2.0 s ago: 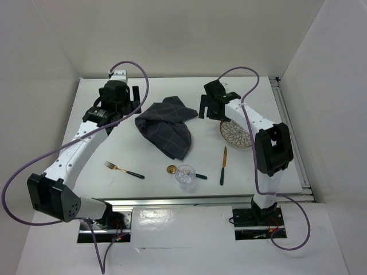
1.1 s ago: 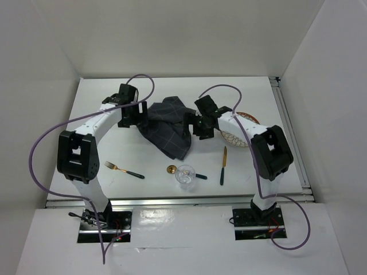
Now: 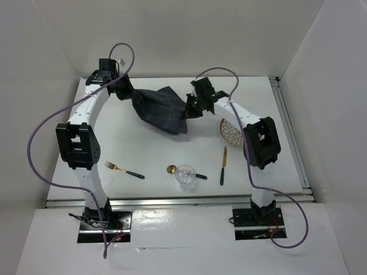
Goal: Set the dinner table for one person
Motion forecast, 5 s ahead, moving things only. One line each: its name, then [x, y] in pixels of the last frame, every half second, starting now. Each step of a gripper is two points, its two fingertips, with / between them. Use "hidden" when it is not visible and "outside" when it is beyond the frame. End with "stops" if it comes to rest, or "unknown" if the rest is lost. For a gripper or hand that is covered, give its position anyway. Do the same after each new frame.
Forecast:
dark checked cloth placemat: [162, 110] [173, 118] [176, 122] [177, 123] [177, 123] [177, 122] [175, 105] [172, 99] [172, 115] [174, 117] [174, 117]
robot's left gripper: [138, 96]/[138, 96] [136, 107]/[139, 102] [132, 115]/[137, 111] [132, 140]/[145, 134] [134, 139]/[144, 136] [136, 135]/[148, 134] [147, 123]/[147, 123] [135, 78]/[135, 78] [130, 120]/[133, 118] [145, 132]/[156, 134] [139, 132]/[150, 135]
robot's right gripper: [183, 117]/[183, 117] [201, 102]/[204, 102] [201, 112]/[210, 115] [198, 130]/[212, 134] [197, 142]/[211, 146] [194, 142]/[208, 147] [197, 140]/[197, 140] [207, 67]/[207, 67] [200, 134]/[200, 134] [200, 130]/[200, 130] [200, 130]/[200, 130]

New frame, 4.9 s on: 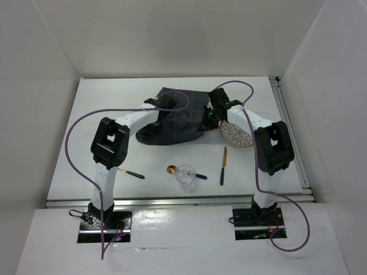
dark checked cloth placemat: [174, 117] [174, 117] [174, 116] [174, 115] [173, 112] [177, 92] [167, 119] [170, 109] [169, 101] [168, 77] [165, 101]
robot's left gripper: [140, 133]/[150, 136] [141, 132]/[153, 136] [139, 131]/[146, 134] [142, 124]/[142, 124] [126, 119]/[126, 119] [115, 68]/[115, 68] [125, 127]/[125, 127] [116, 100]/[116, 100] [103, 76]/[103, 76] [108, 61]/[108, 61] [118, 106]/[119, 96]
robot's right gripper: [200, 130]/[200, 130] [200, 130]/[200, 130] [201, 129]/[201, 129] [205, 130]/[205, 130] [204, 130]/[204, 130] [203, 62]/[203, 62] [205, 115]/[205, 115] [205, 101]/[205, 101] [209, 78]/[209, 78] [207, 63]/[207, 63] [203, 104]/[207, 106]

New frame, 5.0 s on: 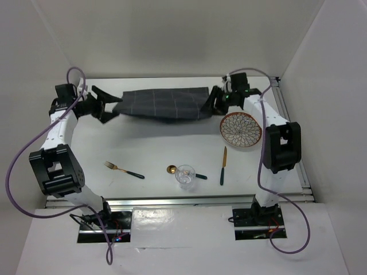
dark checked cloth placemat: [165, 104] [166, 114] [167, 116] [169, 123] [170, 128] stops
patterned plate with orange rim: [241, 129] [241, 129] [241, 129] [241, 129] [241, 129] [241, 129] [241, 129] [241, 129] [239, 128] [227, 116] [173, 109]
robot's left gripper: [118, 114]/[121, 99] [122, 124]/[122, 124] [136, 124]/[136, 124] [141, 140]/[141, 140] [142, 150]/[142, 150] [141, 147]/[141, 147] [138, 122]/[142, 120] [139, 114]/[154, 109] [137, 113]/[152, 109] [129, 109]/[145, 105] [103, 128]/[122, 121]
robot's right gripper: [201, 110]/[208, 114] [203, 129]/[205, 130] [196, 125]/[196, 125] [202, 139]/[202, 139] [205, 145]/[205, 145] [206, 146]/[206, 146] [234, 115]/[247, 124] [245, 140]/[255, 154] [247, 143]/[248, 145] [254, 121]/[254, 121] [186, 114]/[187, 114]

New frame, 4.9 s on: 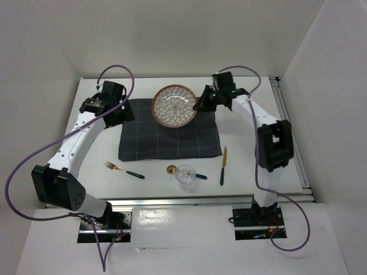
patterned plate with orange rim: [174, 106] [167, 121] stops
gold fork with dark handle: [124, 170] [124, 170] [124, 170] [124, 170] [124, 170] [124, 169] [131, 144] [136, 130] stops
clear drinking glass: [185, 176] [185, 176] [185, 176] [185, 176] [185, 176] [185, 176] [185, 176] [185, 176] [185, 176] [185, 176] [189, 152]
robot's left gripper: [109, 125]/[128, 119] [96, 146]/[114, 135] [107, 162]/[124, 152] [112, 169]/[129, 159] [125, 181]/[138, 172] [132, 178]/[134, 176] [131, 148]/[133, 147] [136, 136]/[138, 136] [131, 135]/[141, 136] [124, 124]/[138, 124] [117, 118]/[134, 116]
robot's right gripper: [195, 108]/[195, 108] [185, 123]/[185, 123] [184, 124]/[187, 126] [183, 120]/[195, 125] [194, 106]/[208, 112] [196, 110]/[210, 115] [204, 118]/[218, 121] [200, 139]/[215, 138] [190, 166]/[203, 161] [190, 172]/[194, 170] [197, 149]/[197, 149]

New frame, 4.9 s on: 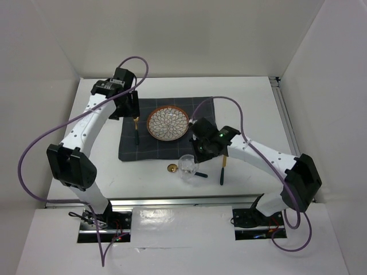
clear drinking glass: [188, 166] [197, 100] [201, 103] stops
gold knife with dark handle: [224, 166] [224, 166] [224, 166] [224, 166] [224, 166] [224, 165] [216, 151] [200, 132] [194, 131] stops
robot's left gripper: [118, 118]/[135, 117] [112, 125]/[133, 121] [118, 131]/[137, 128] [119, 133]/[139, 129] [124, 134]/[144, 129] [127, 135]/[147, 131] [127, 136]/[147, 132] [128, 136]/[147, 132] [128, 134]/[147, 130] stops
robot's right gripper: [196, 161]/[197, 160] [208, 97]/[208, 97] [211, 101]/[212, 101] [203, 99]/[216, 103] [211, 148]/[226, 154] [217, 175]/[227, 178] [219, 163]/[220, 164] [194, 135]/[196, 135] [193, 141]/[196, 140] [197, 152]/[210, 150] [190, 172]/[201, 165]

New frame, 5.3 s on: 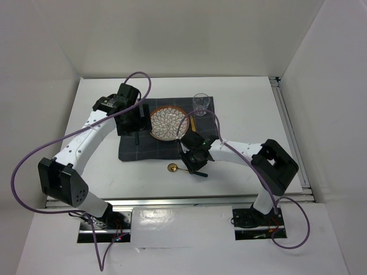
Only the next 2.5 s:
gold spoon with dark handle: [188, 171] [188, 172] [189, 168] [195, 150] [203, 129] [203, 131]
robot's right gripper: [191, 172]/[196, 168] [190, 175]/[194, 171] [191, 177]/[192, 176] [200, 148]/[203, 147] [204, 134]/[206, 134] [198, 132]/[213, 132]

